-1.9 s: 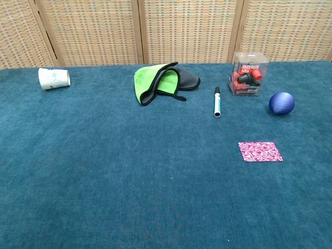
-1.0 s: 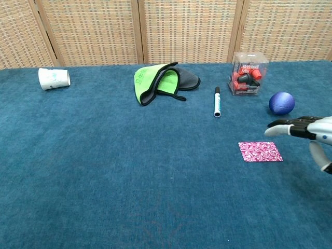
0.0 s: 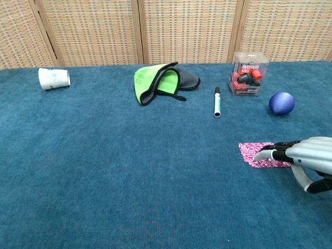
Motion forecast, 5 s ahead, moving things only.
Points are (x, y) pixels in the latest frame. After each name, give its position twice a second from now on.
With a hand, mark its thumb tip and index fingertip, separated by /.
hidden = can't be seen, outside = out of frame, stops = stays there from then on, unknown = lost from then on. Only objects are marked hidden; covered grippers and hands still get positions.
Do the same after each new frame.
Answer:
pink patterned card: (269, 157) (281, 178) (286, 186) stops
pink patterned card: (265, 155) (267, 158) (268, 159) (281, 153) (297, 143) (300, 141) stops
silver and black robot hand: (294, 165)/(255, 158) (313, 177)/(263, 167) (303, 175)/(255, 165) (306, 167)/(264, 158) (318, 153)/(280, 145) (296, 154)/(264, 116) (271, 160)/(254, 134) (259, 163)/(246, 139) (261, 161)/(248, 139) stops

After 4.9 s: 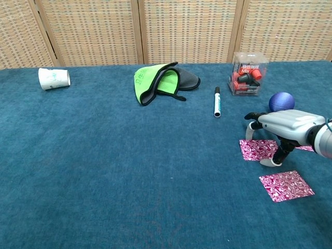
pink patterned card: (260, 150) (259, 149) (260, 148) (260, 147) (272, 164) (283, 178) (285, 181) (284, 182) stops
silver and black robot hand: (261, 162)/(248, 140) (260, 161)/(248, 139) (260, 159)/(249, 137) (261, 158)/(249, 136) (275, 176)/(257, 152) (288, 192)/(265, 166) (291, 195)/(267, 169) (291, 195)/(265, 167) (287, 160)/(267, 132) (290, 145)/(278, 120) (299, 142)/(290, 118)

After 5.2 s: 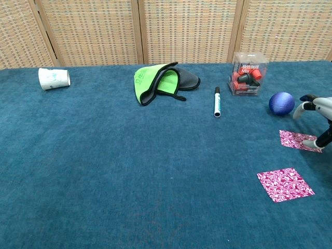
pink patterned card: (300, 141) (300, 141) (300, 141) (301, 142) (302, 142) (305, 141) (305, 138) (297, 148) (287, 175) (288, 179) (291, 179)
silver and black robot hand: (303, 142)/(295, 118) (302, 146)/(297, 122) (303, 152)/(297, 127) (301, 152)/(298, 133) (303, 152)/(300, 133) (308, 151)/(303, 133) (309, 148)/(303, 129) (304, 160)/(292, 137) (297, 187)/(278, 160) (296, 190)/(278, 165) (300, 192)/(280, 166)

